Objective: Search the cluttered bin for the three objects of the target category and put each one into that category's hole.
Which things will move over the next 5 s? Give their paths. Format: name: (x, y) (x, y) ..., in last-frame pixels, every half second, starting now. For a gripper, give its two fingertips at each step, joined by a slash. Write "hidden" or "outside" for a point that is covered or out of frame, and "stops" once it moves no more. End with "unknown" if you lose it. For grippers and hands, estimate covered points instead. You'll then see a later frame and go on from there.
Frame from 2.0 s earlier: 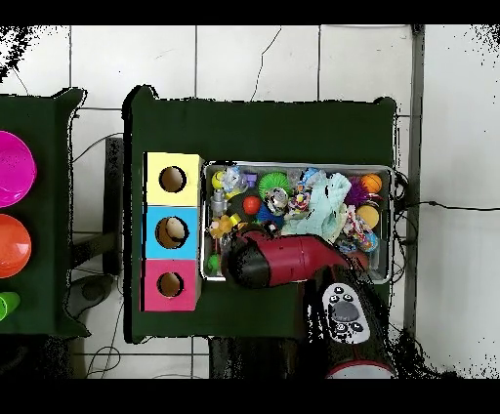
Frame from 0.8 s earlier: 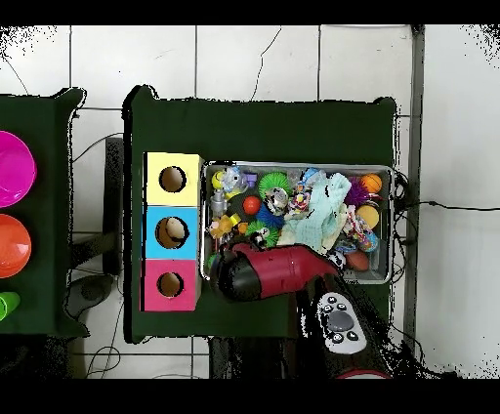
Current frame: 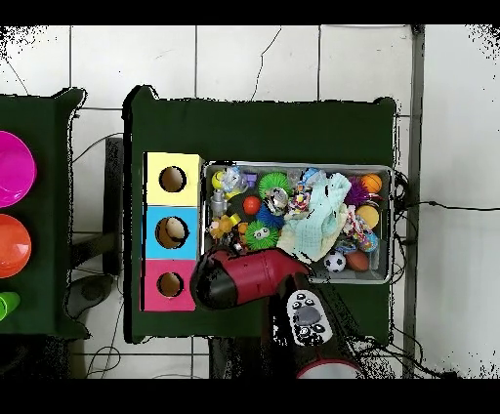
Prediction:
gripper: (221, 248)/(235, 242) (221, 249)/(234, 243) (220, 248)/(234, 241) (218, 237)/(231, 231) (220, 224)/(234, 218) (231, 218)/(245, 213) (232, 218)/(246, 213) (223, 221)/(237, 215) (217, 222)/(231, 216) stops

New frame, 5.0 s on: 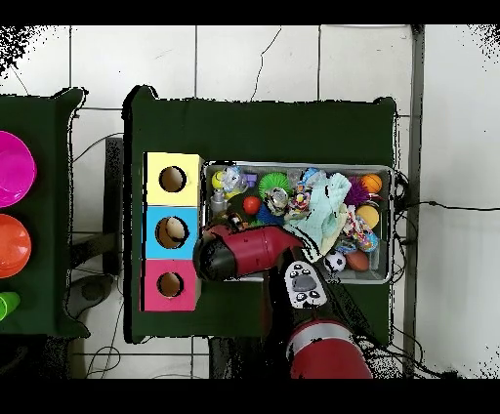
yellow block: (230, 222) (230, 222) (233, 220) (237, 219) (237, 219) stops
gripper: (219, 221)/(232, 215) (224, 222)/(237, 216) (231, 219)/(241, 215) (239, 221)/(239, 221) (240, 224)/(240, 224) (244, 224)/(251, 221) (240, 222)/(254, 217) (232, 226)/(246, 220) (218, 235)/(231, 228) stops

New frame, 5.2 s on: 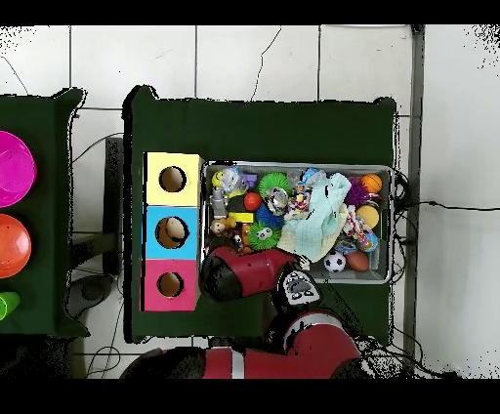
brown plush monkey: (223, 226) (224, 221) (224, 219) (223, 221) (223, 222) (223, 221) (223, 218) (227, 215) (234, 208) (234, 203) (228, 206)
gripper: (219, 235)/(232, 229) (222, 229)/(235, 223) (222, 226)/(236, 220) (221, 228)/(234, 223) (220, 232)/(233, 226) (222, 229)/(229, 225) (224, 226)/(224, 226) (227, 222)/(227, 222) (236, 215)/(236, 215) (236, 207)/(236, 207) (230, 211)/(230, 211)

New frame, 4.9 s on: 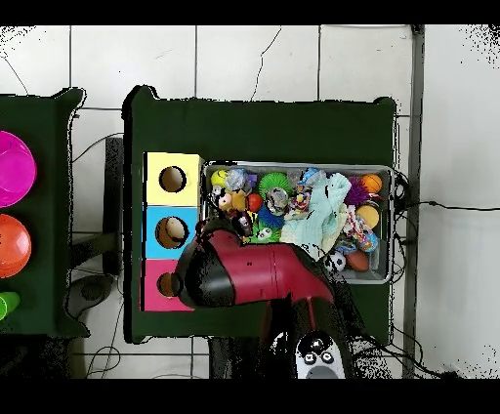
brown plush monkey: (231, 202) (213, 222) (191, 248) (175, 264) (174, 274) (173, 287) (172, 291) (170, 291) (168, 287) stops
gripper: (232, 209)/(232, 209) (212, 231)/(212, 231) (190, 257)/(190, 257) (174, 272)/(174, 272) (176, 282)/(176, 282) (183, 294)/(183, 294) (179, 301)/(179, 301) (175, 304)/(175, 304) (173, 305)/(187, 301) (172, 305)/(187, 301) (172, 311)/(187, 307)

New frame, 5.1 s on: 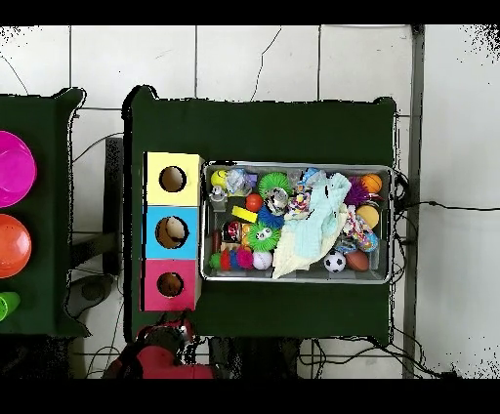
gripper: (177, 314)/(193, 310) (198, 286)/(215, 284) (233, 254)/(251, 252) (264, 230)/(282, 228) (297, 217)/(314, 214) (321, 210)/(338, 206) (341, 216)/(356, 213) (349, 236)/(364, 231) (331, 247)/(346, 241) (318, 247)/(332, 240) (315, 249)/(329, 242)

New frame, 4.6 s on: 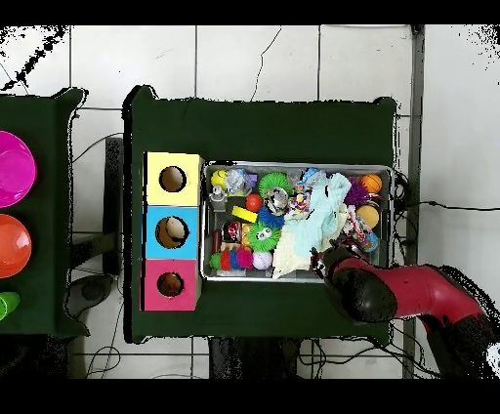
light blue cloth: (319, 214) (319, 214) (319, 214) (319, 210) (316, 205) (317, 206) (322, 206) (324, 206) (321, 205) stops
gripper: (318, 247)/(332, 240) (315, 249)/(329, 242) (312, 249)/(326, 241) (290, 237)/(303, 230) (281, 230)/(294, 223) (288, 229)/(301, 222) (312, 232)/(325, 225) (317, 235)/(330, 228) (301, 231)/(312, 222) (304, 224)/(312, 217) (308, 221)/(310, 219)

